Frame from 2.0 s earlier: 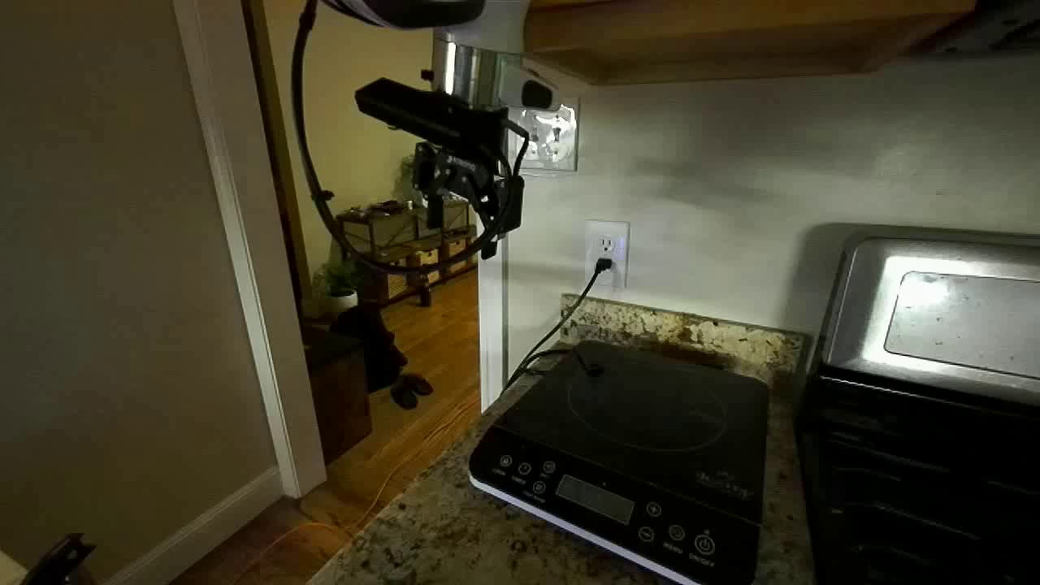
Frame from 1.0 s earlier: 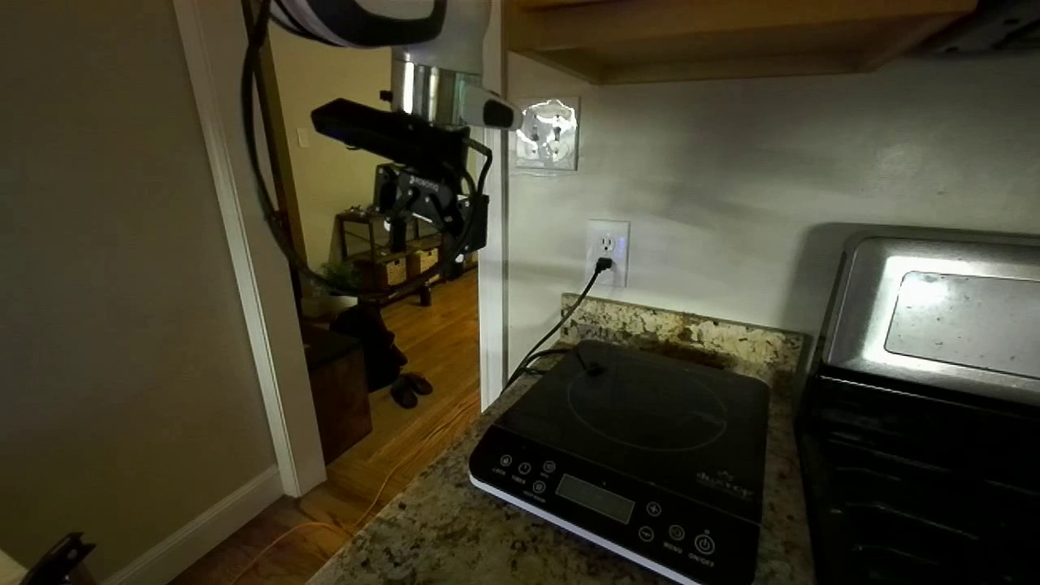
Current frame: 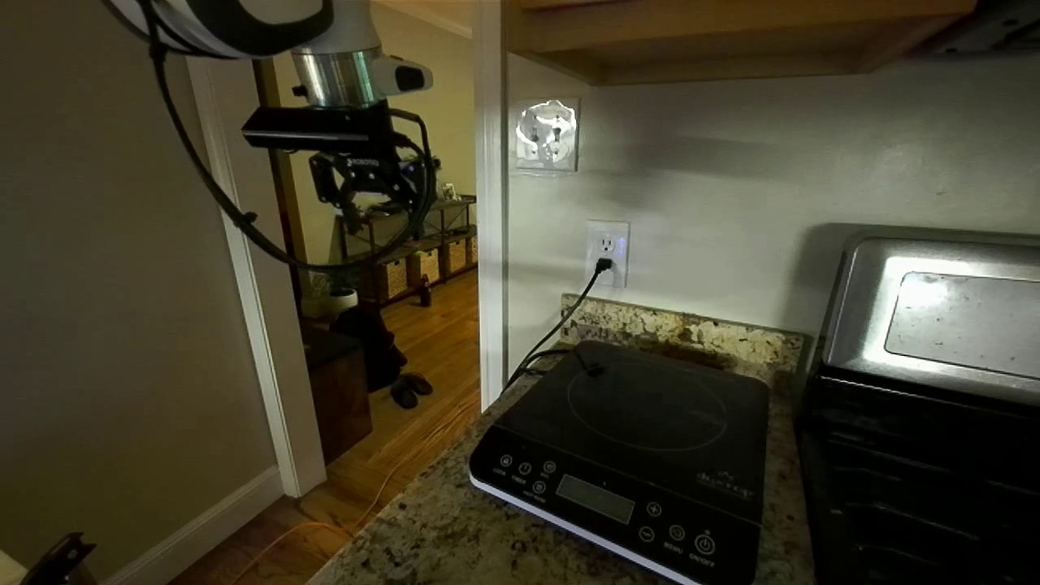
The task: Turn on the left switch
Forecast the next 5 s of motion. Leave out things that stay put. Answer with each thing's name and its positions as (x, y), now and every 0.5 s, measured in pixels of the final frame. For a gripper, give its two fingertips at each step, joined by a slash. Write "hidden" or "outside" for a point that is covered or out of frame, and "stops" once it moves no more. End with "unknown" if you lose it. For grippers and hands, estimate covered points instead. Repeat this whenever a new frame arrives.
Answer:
gripper: (418, 236)/(360, 231) (460, 208)/(405, 205) (470, 203)/(415, 202) (472, 201)/(422, 195) (482, 185)/(444, 171) (482, 184)/(458, 156) (480, 174)/(468, 135) (477, 166)/(462, 127) (479, 160)/(476, 114) (489, 134)/(489, 85) (501, 131)/(501, 83)

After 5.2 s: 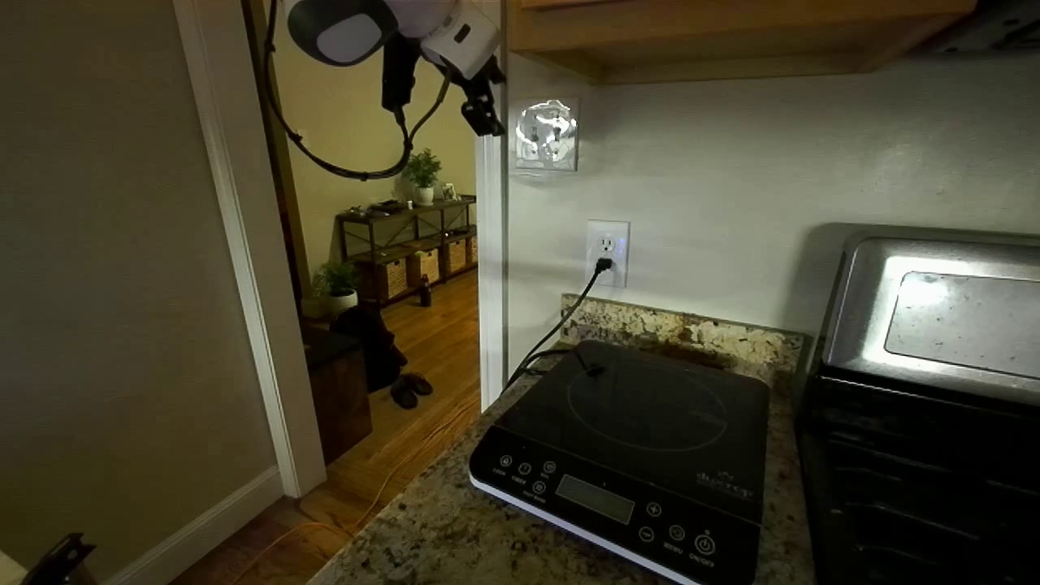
gripper: (501, 132)/(501, 84) (501, 133)/(500, 85) (506, 142)/(506, 95) (508, 147)/(508, 101) (515, 135)/(510, 90) (528, 163)/(521, 121) (531, 167)/(524, 124) (524, 161)/(515, 118) (522, 148)/(510, 104) (523, 150)/(511, 107) (526, 164)/(514, 122)

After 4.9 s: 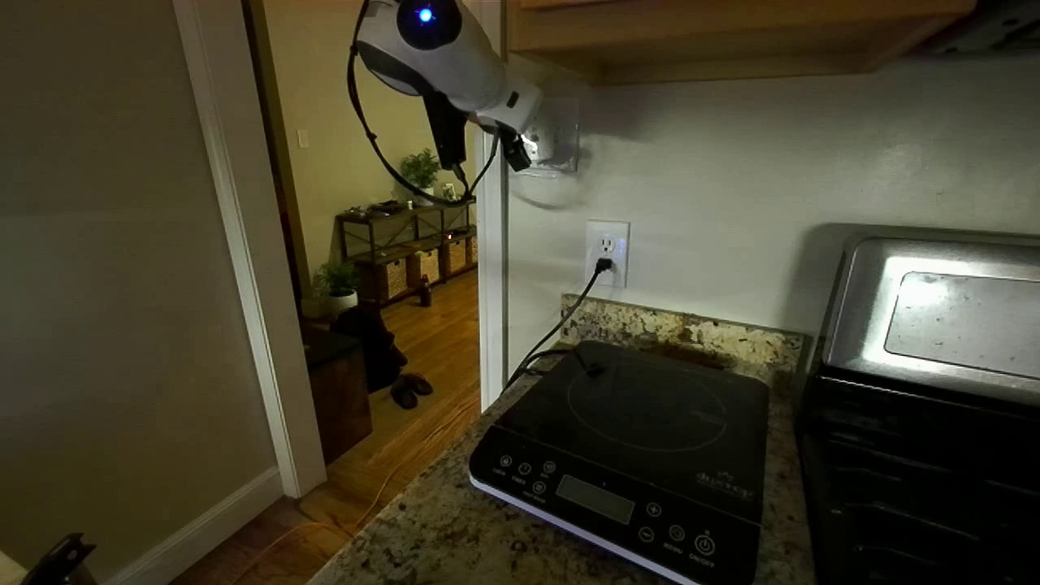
gripper: (526, 164)/(514, 122) (528, 153)/(515, 110) (530, 137)/(516, 94) (531, 134)/(515, 92) (528, 152)/(513, 111) stops

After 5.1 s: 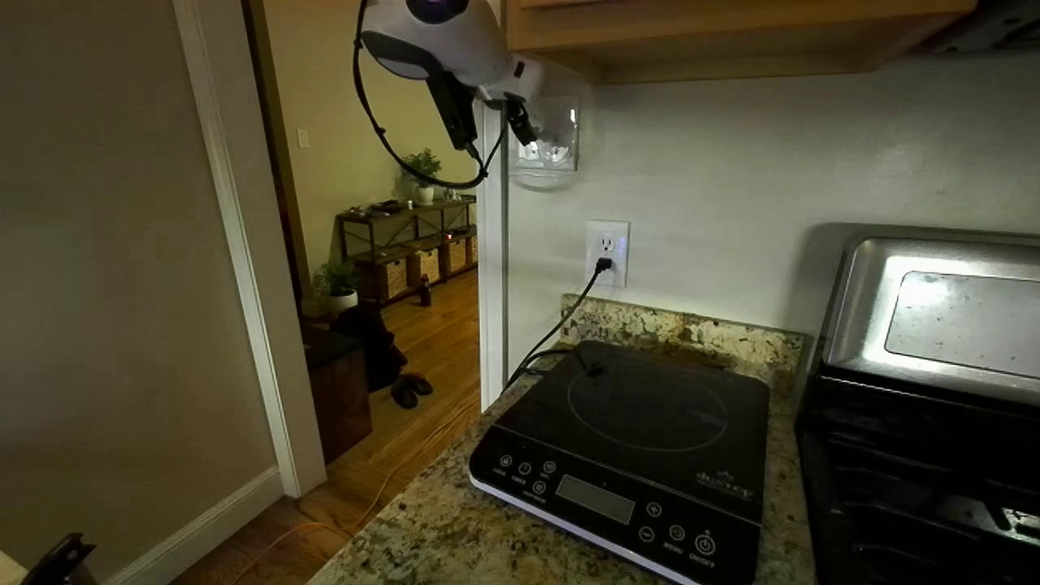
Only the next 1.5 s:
gripper: (532, 139)/(514, 99) (527, 131)/(506, 92) (498, 170)/(474, 138) (436, 177)/(406, 155)

